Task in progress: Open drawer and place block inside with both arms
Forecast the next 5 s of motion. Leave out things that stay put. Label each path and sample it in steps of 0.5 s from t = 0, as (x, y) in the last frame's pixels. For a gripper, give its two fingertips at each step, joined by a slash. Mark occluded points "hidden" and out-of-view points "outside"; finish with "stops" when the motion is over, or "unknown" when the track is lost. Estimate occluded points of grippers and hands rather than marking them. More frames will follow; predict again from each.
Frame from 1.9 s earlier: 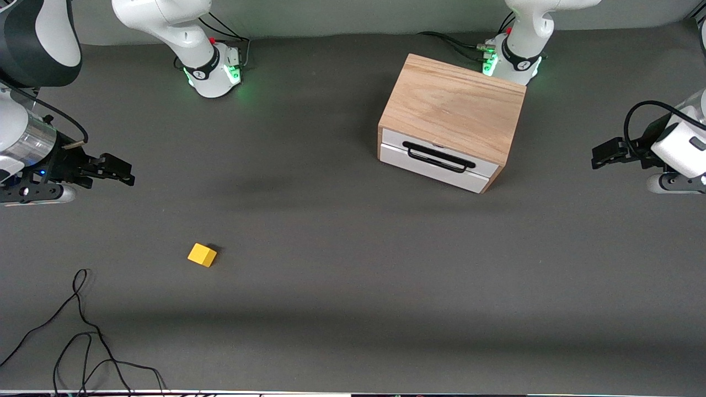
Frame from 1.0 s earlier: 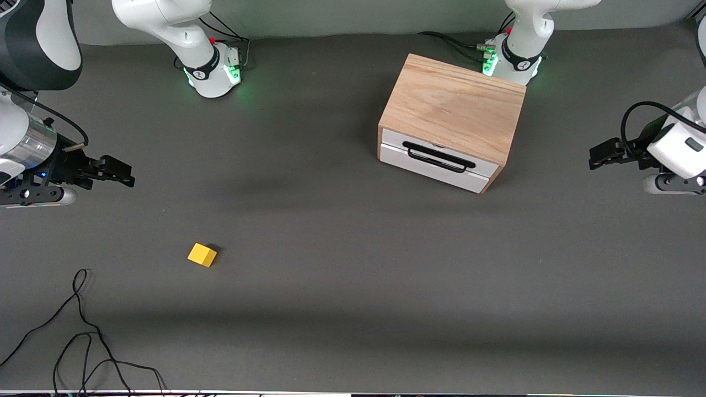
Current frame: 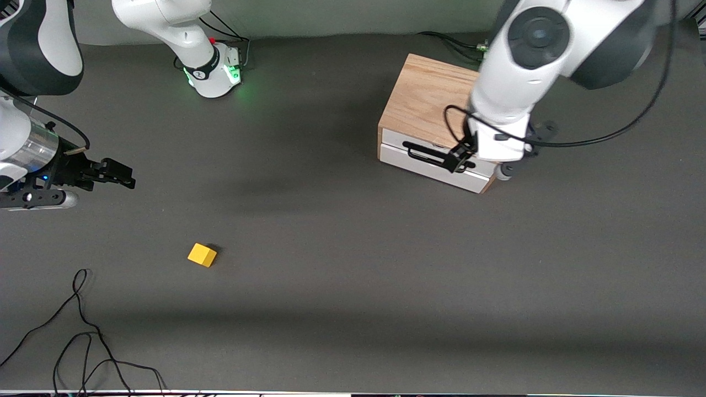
robot's left gripper: (454, 166)/(483, 139) (425, 166)/(443, 132) (425, 153)/(442, 119) (422, 168)/(438, 136) (424, 172)/(438, 142) (424, 174)/(437, 145) (421, 181)/(434, 152) (424, 185)/(436, 157) (425, 191)/(436, 163) (424, 194)/(436, 166) (419, 205)/(431, 177)
robot's right gripper: (94, 187)/(132, 185) (101, 194)/(138, 193) (102, 194)/(139, 192) (102, 197)/(139, 196) (105, 204)/(142, 203) (110, 209)/(147, 208) (111, 211)/(148, 209) (113, 213)/(150, 212) (120, 221)/(155, 220) (120, 229)/(156, 228) (124, 231)/(159, 231)

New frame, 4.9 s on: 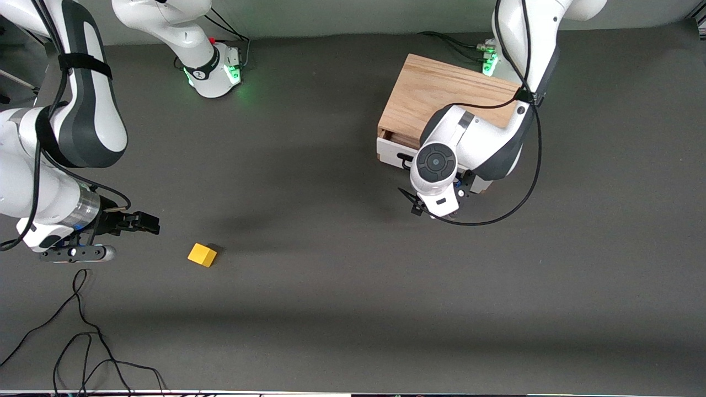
yellow block: (202, 255) (202, 255) (202, 255) (202, 255) (202, 255) (203, 256) (205, 259) (208, 261) (224, 250) (250, 228) (310, 206)
white-fronted wooden drawer with black handle: (436, 163) (434, 168) (430, 174) (429, 177) (428, 180) stops
robot's left gripper: (420, 204)/(431, 176) (416, 213)/(428, 185) (409, 227)/(421, 198) (406, 233)/(418, 204) (402, 241)/(414, 212) (397, 255)/(409, 225) (434, 282)/(447, 249) (491, 260)/(518, 231) (568, 225)/(603, 205) (589, 189)/(631, 181) (599, 182)/(643, 179)
robot's right gripper: (121, 231)/(157, 230) (138, 241)/(171, 242) (151, 255)/(182, 258) (165, 254)/(193, 260) (178, 257)/(204, 264) (188, 255)/(213, 263) (192, 255)/(213, 263) (198, 259)/(213, 263) (201, 262)/(217, 267) (227, 234)/(246, 241) (310, 200)/(329, 207)

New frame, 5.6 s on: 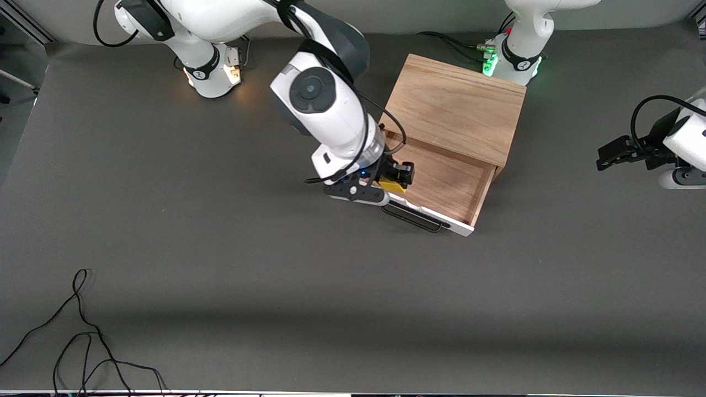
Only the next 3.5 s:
yellow block: (393, 181) (402, 175) (410, 170) stops
robot's right gripper: (384, 182)/(404, 184) (395, 174)/(414, 176) (400, 170)/(417, 173) (395, 170)/(422, 175) (385, 172)/(418, 180) (285, 205)/(321, 215) (167, 202)/(203, 210) (82, 183)/(120, 186)

